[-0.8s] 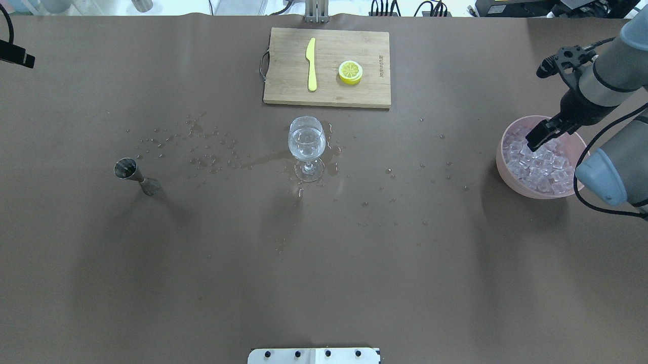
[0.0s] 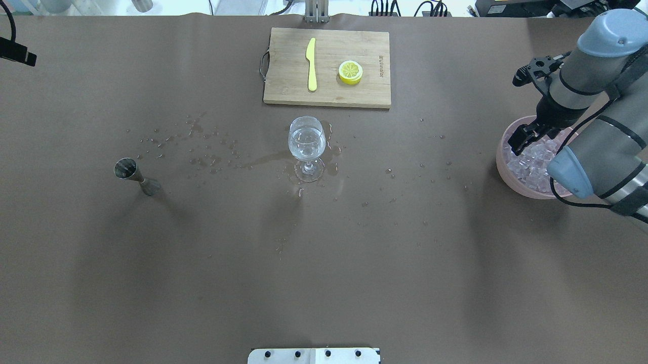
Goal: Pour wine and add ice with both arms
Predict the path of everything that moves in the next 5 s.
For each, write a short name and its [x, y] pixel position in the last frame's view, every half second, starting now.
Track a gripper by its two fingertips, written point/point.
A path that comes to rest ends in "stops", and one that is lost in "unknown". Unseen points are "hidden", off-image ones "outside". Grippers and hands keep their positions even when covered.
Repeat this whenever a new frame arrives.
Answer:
clear ice cube: [530, 153] [530, 153] [530, 153] [532, 143] [516, 120] [479, 92] [417, 92] [336, 113] [319, 117] [308, 119] [300, 122]
robot's left gripper: outside/[33, 60] outside/[34, 59] outside/[34, 59] outside/[34, 59] outside/[31, 62] outside/[18, 67] outside outside stops
robot's right gripper: [517, 152]/[547, 138] [518, 154]/[547, 140] [523, 155]/[543, 145] [531, 142]/[539, 138] [521, 109]/[529, 105] [478, 78]/[488, 76] [411, 84]/[421, 83] [335, 105]/[345, 105] [311, 118]/[322, 117] [308, 117]/[321, 117] [298, 110]/[334, 111]

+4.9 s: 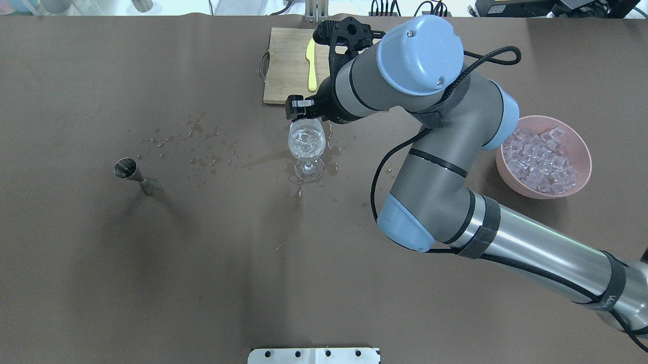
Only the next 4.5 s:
clear ice cube: [300, 120] [303, 131] [306, 142] stops
robot's right gripper: [300, 112]/[332, 112] [305, 92]/[347, 97] [414, 34]/[451, 49] [522, 25]/[557, 39] [607, 61]/outside outside outside outside outside outside

